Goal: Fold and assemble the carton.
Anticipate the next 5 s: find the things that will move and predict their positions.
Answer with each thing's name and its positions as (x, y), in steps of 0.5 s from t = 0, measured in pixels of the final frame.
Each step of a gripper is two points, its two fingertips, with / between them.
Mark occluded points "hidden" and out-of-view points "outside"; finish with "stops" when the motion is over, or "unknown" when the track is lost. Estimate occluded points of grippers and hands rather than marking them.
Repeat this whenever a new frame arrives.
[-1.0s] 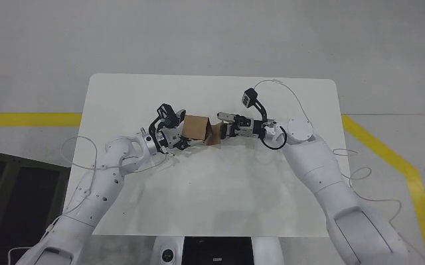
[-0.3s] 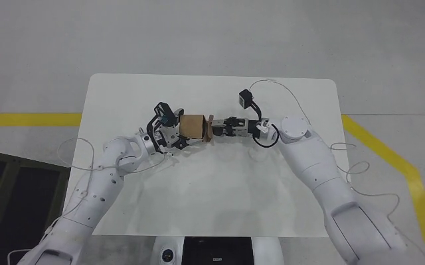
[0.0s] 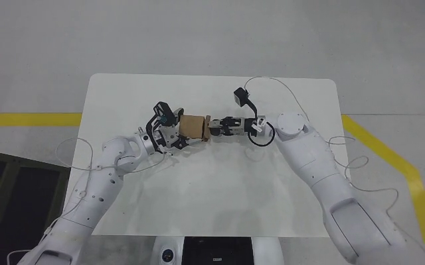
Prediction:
robot's left gripper: (183, 111)/(202, 142) (183, 110)/(202, 142) (181, 110)/(201, 141) (181, 110)/(201, 141) (181, 110)/(201, 141) (181, 110)/(201, 141) (182, 111)/(202, 142) (181, 110)/(201, 141) (162, 97)/(185, 125) (125, 77)/(154, 101) (120, 69)/(151, 94)
robot's right gripper: (207, 124)/(209, 127) (204, 123)/(207, 126) (204, 122)/(209, 125) (204, 123)/(208, 125) (206, 123)/(208, 124) (204, 124)/(206, 125) (201, 122)/(204, 125) (203, 117)/(209, 124) (226, 108)/(225, 118) (260, 105)/(262, 97) (287, 96)/(301, 87)

